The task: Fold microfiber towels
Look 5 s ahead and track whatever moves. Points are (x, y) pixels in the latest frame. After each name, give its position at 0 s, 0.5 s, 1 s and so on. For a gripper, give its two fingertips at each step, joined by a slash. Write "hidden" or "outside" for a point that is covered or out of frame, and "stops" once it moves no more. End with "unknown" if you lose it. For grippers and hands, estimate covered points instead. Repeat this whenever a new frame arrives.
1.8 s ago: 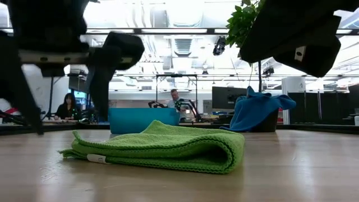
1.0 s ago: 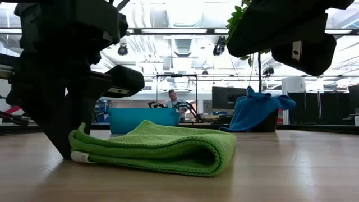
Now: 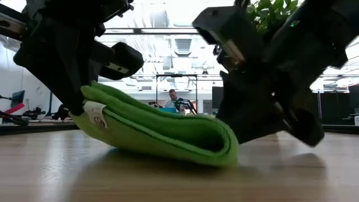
green microfiber towel: (158, 130) (163, 113) (165, 121) (166, 124) (168, 126) (168, 126) (170, 126) (173, 119) (177, 112) (179, 111) (182, 109)
robot's left gripper: (82, 109)/(82, 109) (96, 83)/(96, 83) (117, 85)/(117, 85) (126, 87)/(126, 87) (131, 88)/(131, 88) (132, 89)/(132, 89) (132, 89)/(132, 89) (139, 86)/(139, 86) (140, 87)/(140, 87) (138, 89)/(138, 89) (119, 80)/(119, 80)
robot's right gripper: (205, 153)/(206, 154) (214, 173)/(214, 173) (216, 169)/(216, 169) (202, 61)/(202, 61) outside/(199, 25) (145, 64)/(172, 78) (131, 130)/(164, 113) (150, 110)/(178, 99) (141, 80)/(172, 79) (148, 73)/(149, 73) (211, 66)/(211, 67)

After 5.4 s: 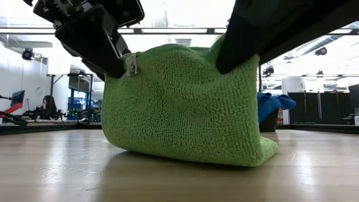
green microfiber towel: (184, 107) (180, 107) (186, 107) (205, 105) (218, 125) (223, 127) (227, 128) (231, 132) (234, 135) stops
robot's left gripper: (124, 75)/(124, 75) (124, 76)/(124, 76) (127, 77)/(127, 77) (152, 65)/(152, 65) (165, 106)/(165, 106) (173, 106)/(173, 106) (180, 111)/(180, 111) (185, 122)/(185, 122) (184, 122)/(186, 118) (199, 99)/(194, 97) (209, 128)/(207, 129)
robot's right gripper: (228, 83)/(228, 83) (164, 73)/(164, 73) (217, 62)/(217, 62) (255, 91)/(255, 91) (274, 117)/(274, 117) (280, 129)/(280, 129) (279, 123)/(279, 123) (272, 131)/(272, 131) (271, 135)/(271, 135) stops

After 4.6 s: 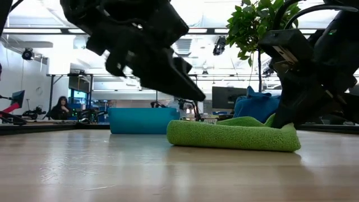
green microfiber towel: (235, 135) (235, 136) (236, 136) (236, 135) (235, 136) (232, 134) (223, 134) (220, 135) (215, 137) (208, 139) (203, 141)
robot's left gripper: (201, 98)/(197, 98) (206, 134)/(203, 136) (206, 137)/(203, 140) (205, 138)/(202, 140) (205, 138)/(202, 140) (193, 145)/(197, 143) (189, 143)/(198, 134) (198, 96)/(200, 92) (179, 127)/(179, 127) (161, 148)/(161, 148) (148, 146)/(148, 146)
robot's right gripper: (274, 137)/(274, 137) (273, 136)/(273, 136) (267, 112)/(277, 121) (241, 86)/(245, 101) (258, 135)/(261, 135) (252, 113)/(263, 124) (249, 89)/(286, 125) (248, 28)/(257, 81) (236, 17)/(267, 71) (246, 20)/(274, 75) (271, 70)/(314, 117)

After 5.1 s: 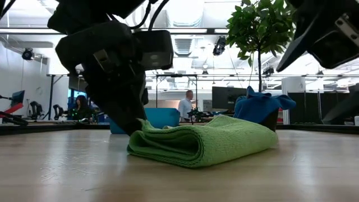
green microfiber towel: (203, 141) (217, 139) (217, 140) (218, 141) (223, 143) (224, 143) (225, 143) (223, 143) (222, 143) (223, 142) (230, 141)
robot's left gripper: (149, 145)/(149, 145) (169, 124)/(169, 124) (170, 116)/(170, 116) (188, 111)/(188, 110) (176, 175)/(176, 175) (176, 177)/(176, 177) (181, 173)/(181, 173) (197, 160)/(198, 160) (197, 161)/(198, 160) (205, 154)/(206, 153) (222, 138)/(222, 137)
robot's right gripper: (276, 81)/(321, 127) (257, 102)/(300, 139) (268, 97)/(303, 137) (263, 61)/(280, 106) (277, 113)/(323, 157) (255, 131)/(299, 176) (240, 130)/(280, 171) (224, 123)/(259, 162) (225, 125)/(262, 166) (249, 129)/(293, 175) (230, 122)/(268, 163)

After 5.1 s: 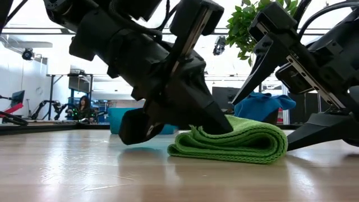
green microfiber towel: (231, 141) (226, 140) (223, 139) (227, 138) (230, 138) (235, 138) (236, 135) (231, 129) (224, 119) (227, 80) (226, 78)
robot's left gripper: (227, 131)/(228, 131) (219, 140)/(219, 140) (211, 110)/(211, 110) (185, 138)/(185, 138) (193, 155)/(193, 155) (211, 155)/(211, 155) (209, 156)/(209, 156) (212, 115)/(213, 115) (200, 57)/(205, 40) (177, 51)/(180, 31) (176, 23)/outside
robot's right gripper: (229, 121)/(267, 163) (228, 120)/(265, 161) (234, 123)/(272, 164) (236, 127)/(274, 165) (231, 129)/(267, 164) (227, 129)/(261, 162) (228, 131)/(251, 154) (237, 140)/(238, 141) (226, 108)/(226, 108) (222, 59)/(222, 60) (230, 55)/(230, 56)

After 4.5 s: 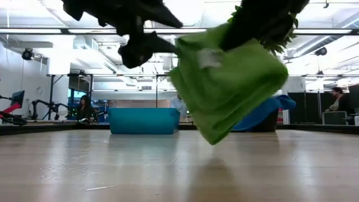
green microfiber towel: (227, 80) (226, 78) (224, 76) (220, 75) (211, 75) (209, 80) (214, 85) (214, 86) (187, 71) (147, 47) (114, 28)
robot's left gripper: (177, 51)/(180, 31) (176, 23)/outside (189, 39)/outside (175, 50)/outside (179, 22)/outside (181, 74)/(170, 11) (183, 65)/outside (181, 50)/(175, 32) (165, 35)/(165, 34) (132, 18)/(132, 18) (110, 7)/(110, 7)
robot's right gripper: (222, 59)/(222, 60) (230, 55)/(230, 56) (226, 52)/(226, 52) (226, 55)/(226, 55) (213, 63)/(213, 63) (217, 69)/(217, 69) (220, 68)/(220, 68) (218, 69)/(218, 69) (213, 64)/(213, 64) outside/(217, 7) outside

